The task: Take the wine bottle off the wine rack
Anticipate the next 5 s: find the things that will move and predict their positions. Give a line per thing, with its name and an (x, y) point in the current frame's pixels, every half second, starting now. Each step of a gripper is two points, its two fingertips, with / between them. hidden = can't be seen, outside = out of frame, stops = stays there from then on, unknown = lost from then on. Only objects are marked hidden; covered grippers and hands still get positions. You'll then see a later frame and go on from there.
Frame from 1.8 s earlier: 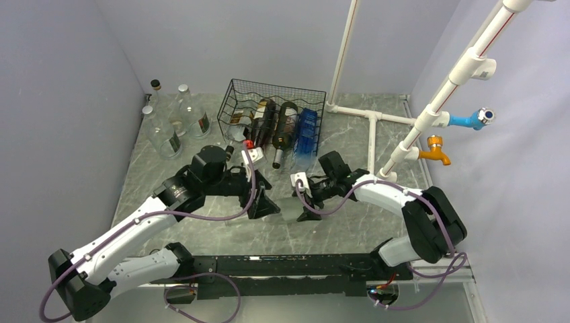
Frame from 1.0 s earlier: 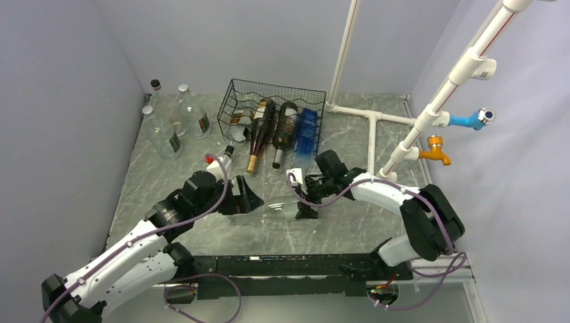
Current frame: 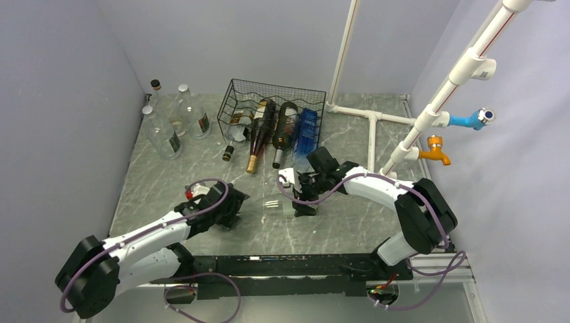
tall clear glass bottle: (285, 206) (286, 202) (282, 203) (276, 198) (251, 192) (231, 185) (215, 172) (200, 158) (195, 152) (194, 148) (192, 144)
robot's left gripper: (238, 216)/(247, 196) (245, 196)/(245, 189) (243, 190)/(245, 184) (239, 169)/(244, 165) (238, 157)/(246, 159) (224, 153)/(233, 157) (204, 136)/(214, 138) (187, 125)/(196, 125) (175, 116)/(185, 116) (172, 112)/(181, 112) (170, 109)/(180, 109)
robot's right gripper: (295, 214)/(293, 193) (297, 214)/(294, 191) (300, 222)/(293, 197) (305, 211)/(299, 185) stops

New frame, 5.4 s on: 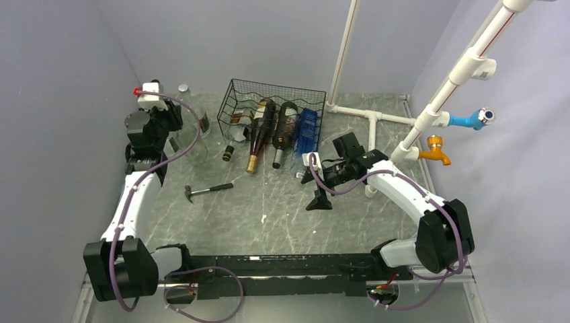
robot's left gripper: (169, 105)/(178, 105) (173, 103)/(182, 103) (165, 92)/(180, 93) (153, 86)/(180, 87) (154, 102)/(184, 102) (195, 142)/(213, 141) (223, 142)/(244, 146) (222, 133)/(245, 138) (218, 136)/(241, 143) (214, 139)/(236, 145) (214, 143)/(235, 149)
robot's right gripper: (306, 208)/(301, 183) (306, 208)/(302, 183) (307, 208)/(302, 183) (307, 208)/(303, 183) (310, 210)/(305, 186) (317, 210)/(313, 185) stops

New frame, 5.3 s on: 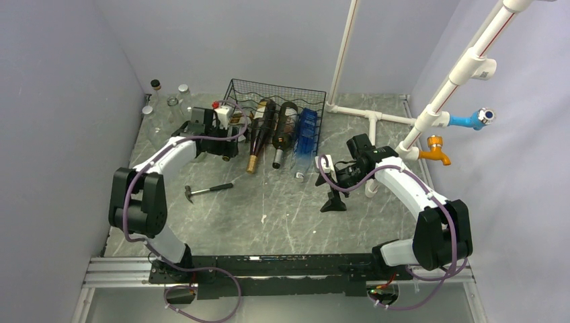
clear square bottle with black and gold cap: (238, 129) (238, 129) (238, 129) (237, 132) (236, 135) (232, 144) (228, 157) (225, 169) (222, 180) (224, 188) (231, 194)
robot's left gripper: (219, 148)/(238, 153) (227, 147)/(240, 149) (229, 150)/(239, 151) (230, 154)/(236, 154) (229, 157)/(235, 158) (223, 170)/(230, 170) (216, 178)/(223, 178) (209, 186)/(216, 186) (207, 195)/(214, 195) (208, 203)/(215, 203) (214, 209)/(221, 208)
robot's right gripper: (321, 210)/(316, 185) (321, 210)/(316, 185) (321, 210)/(316, 185) (321, 210)/(316, 185) (321, 210)/(316, 185) (321, 210)/(316, 185) (321, 211)/(315, 185) (320, 212)/(314, 186) (319, 214)/(311, 188) (304, 219)/(295, 191) (273, 216)/(265, 188)

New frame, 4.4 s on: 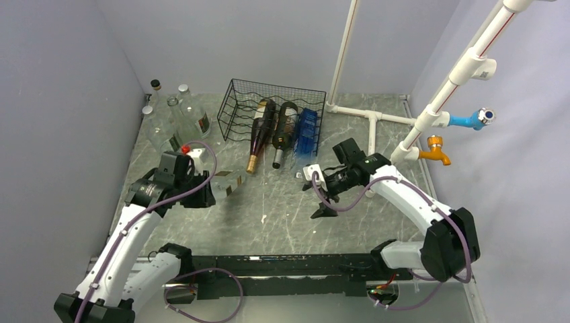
clear square bottle with black and gold cap: (223, 186) (230, 192) (241, 197) (252, 198) (257, 197) (259, 196) (265, 196) (273, 197) (276, 199) stops
robot's left gripper: (207, 201)/(215, 202) (212, 207)/(219, 207) (220, 213)/(227, 213) (229, 211)/(235, 211) (236, 208)/(242, 208) (235, 202)/(250, 200) (232, 190)/(250, 193) (237, 174)/(250, 194) (251, 172)/(262, 197) (260, 174)/(269, 193) (266, 178)/(270, 188)
robot's right gripper: (311, 217)/(303, 191) (281, 217)/(273, 189) (250, 212)/(245, 182) (248, 219)/(242, 189) (248, 215)/(245, 190) (251, 211)/(248, 188) (256, 211)/(252, 190) (266, 210)/(261, 190) (271, 211)/(266, 192) stops

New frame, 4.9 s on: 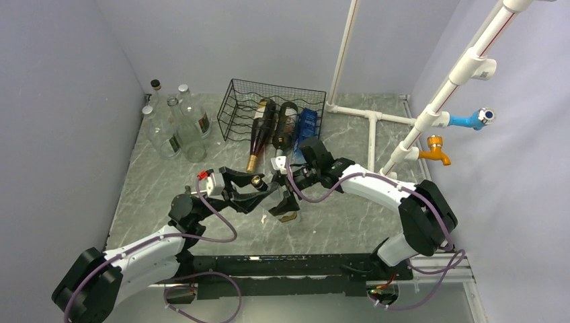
clear square bottle with black and gold cap: (277, 200) (277, 200) (270, 204) (256, 203) (237, 185) (227, 169) (219, 153) (212, 141) (211, 137) stops
robot's left gripper: (264, 176)/(270, 191) (267, 181)/(269, 188) (262, 182)/(265, 188) (251, 174)/(256, 179) (231, 155)/(238, 159) (209, 133)/(216, 135) (204, 117)/(212, 118) (204, 111)/(211, 112) (201, 108)/(208, 108) (190, 103)/(206, 102) (175, 106)/(203, 101)
robot's right gripper: (272, 212)/(266, 193) (272, 211)/(266, 192) (276, 210)/(269, 185) (281, 206)/(273, 180) stops

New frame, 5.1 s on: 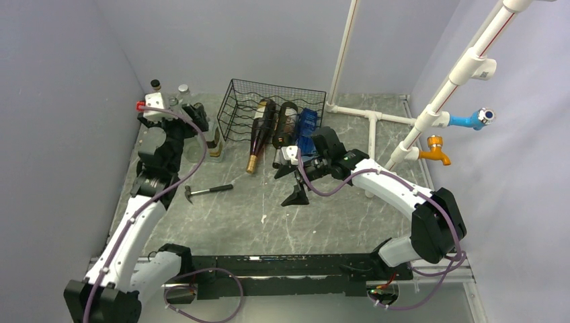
robot's left gripper: (173, 111)/(201, 105) (188, 135)/(212, 130) (212, 164)/(231, 160) (232, 173)/(252, 173) (242, 163)/(262, 166) (244, 158)/(265, 162) (243, 156)/(261, 159) (248, 156)/(263, 158) stops
robot's right gripper: (281, 204)/(275, 178) (283, 205)/(276, 179) (284, 203)/(277, 178) (285, 203)/(278, 178) (286, 195)/(283, 171) stops

